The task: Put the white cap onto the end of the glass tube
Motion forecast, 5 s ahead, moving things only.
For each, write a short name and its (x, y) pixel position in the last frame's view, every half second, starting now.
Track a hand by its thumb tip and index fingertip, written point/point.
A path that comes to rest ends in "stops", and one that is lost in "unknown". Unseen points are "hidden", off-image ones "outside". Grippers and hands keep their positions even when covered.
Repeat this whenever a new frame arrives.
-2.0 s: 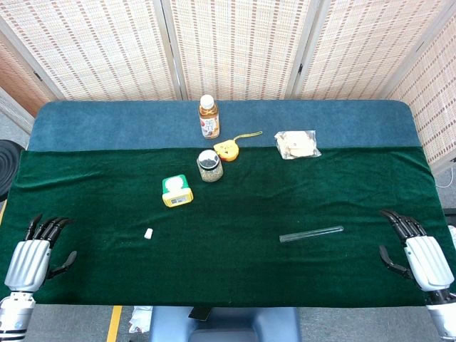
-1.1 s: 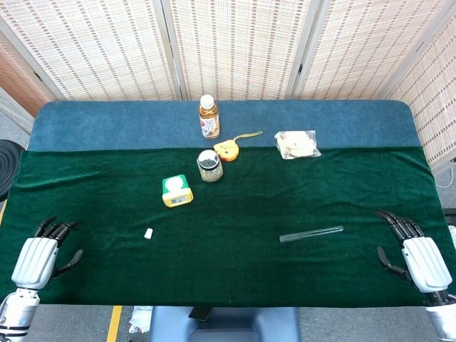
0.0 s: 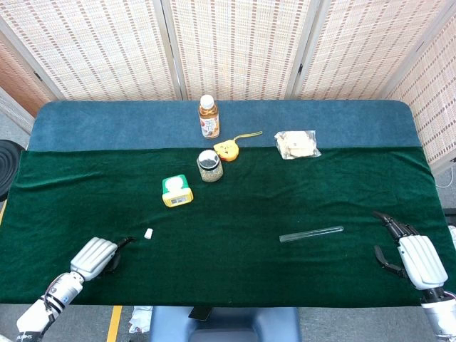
left robot hand: (119, 254)/(135, 239) (128, 257)/(145, 239) (131, 253)/(147, 237) (131, 248)/(147, 229) (133, 247)/(148, 227) (133, 244)/(147, 224) (133, 241)/(148, 219) (136, 236)/(147, 216) (144, 237)/(149, 222) (149, 236)/(153, 223) (150, 233)/(154, 222)
right robot hand: (376, 247)/(373, 213) (376, 247)/(373, 214) (378, 247)/(375, 214) (379, 247)/(376, 214) (381, 248)/(380, 215) stops

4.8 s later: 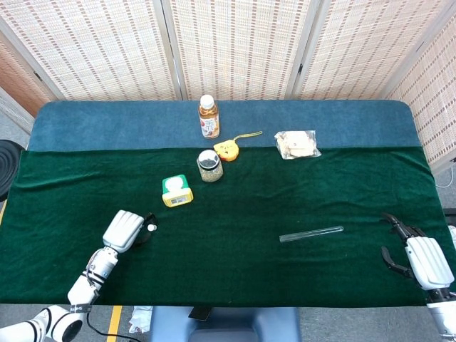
small white cap: (152, 228) (152, 228) (152, 228) (152, 228) (151, 225) (140, 221) (134, 223) (135, 226) (136, 228) (135, 227) (133, 222)
left robot hand: (150, 234)/(154, 222) (150, 233)/(155, 222) (151, 233)/(155, 222) (151, 232)/(155, 222) (150, 229)/(153, 220) (138, 226)/(142, 216) (132, 227)/(135, 218) (133, 230)/(136, 221) (134, 232)/(137, 222) (134, 231)/(136, 222) (131, 226)/(134, 217)
right robot hand: (383, 248)/(382, 215) (384, 248)/(383, 215) (384, 248)/(383, 215) (385, 248)/(383, 215) (383, 247)/(381, 215) (359, 243)/(355, 215) (329, 240)/(323, 221) (315, 239)/(310, 225) (312, 238)/(307, 227) (313, 238)/(309, 228) (307, 238)/(303, 228)

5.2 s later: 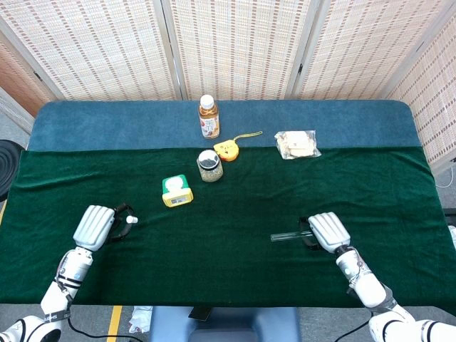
small white cap: (132, 219) (132, 208) (152, 222) (165, 226) (170, 229) (172, 230) (174, 231) (175, 231) (176, 232) (199, 233) (209, 236)
clear glass tube: (303, 234) (267, 237) (229, 235) (213, 232) (209, 232) (208, 231) (208, 231) (207, 231) (209, 229) (231, 227) (239, 227)
left robot hand: (130, 224)/(133, 214) (128, 213)/(130, 203) (148, 227)/(152, 217) (160, 231)/(164, 221) (166, 234)/(170, 224) (168, 235)/(172, 225) (170, 236)/(173, 225) (172, 237)/(176, 226) (170, 239)/(175, 204) (152, 235)/(158, 190) (143, 234)/(144, 191)
right robot hand: (304, 238)/(301, 227) (267, 241)/(265, 230) (228, 240)/(225, 229) (212, 236)/(209, 226) (207, 236)/(204, 226) (205, 236)/(203, 226) (203, 235)/(201, 226) (201, 236)/(199, 226) (207, 234)/(204, 224) (232, 230)/(230, 221) (242, 232)/(238, 217)

